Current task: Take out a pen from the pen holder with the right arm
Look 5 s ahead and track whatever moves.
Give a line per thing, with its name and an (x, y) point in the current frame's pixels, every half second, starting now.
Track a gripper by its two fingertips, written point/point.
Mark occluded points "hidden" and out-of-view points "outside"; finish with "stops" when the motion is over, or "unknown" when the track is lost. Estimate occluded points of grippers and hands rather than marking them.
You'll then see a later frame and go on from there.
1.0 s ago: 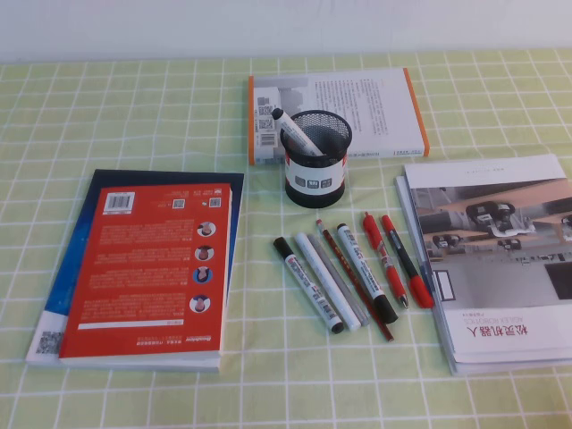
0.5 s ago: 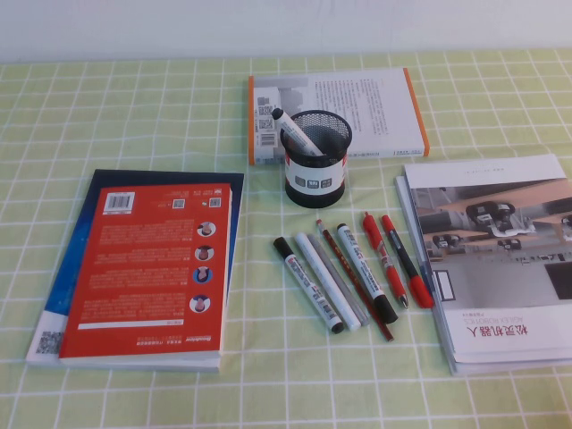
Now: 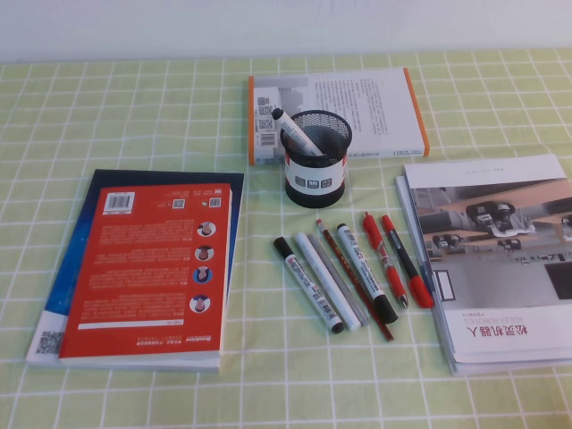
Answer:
black robot gripper: outside outside outside outside outside (420, 259)/(424, 222) (295, 207)/(316, 170) (257, 181)/(284, 141) (273, 152)/(300, 114) (271, 150)/(299, 113) (272, 146)/(296, 114)

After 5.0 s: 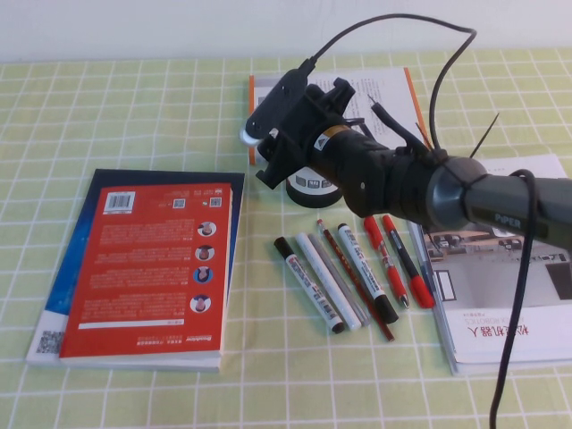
white marker with black cap: hidden hidden hidden hidden (307, 109) (288, 284) (289, 293) stops
black robot gripper: (272, 146)/(296, 114) (281, 134)/(291, 122) (282, 132)/(292, 121) (279, 103)/(290, 92) (291, 80)/(308, 73) (257, 247)/(273, 241) (241, 246)/(272, 242) (313, 245)/(340, 234) outside outside outside

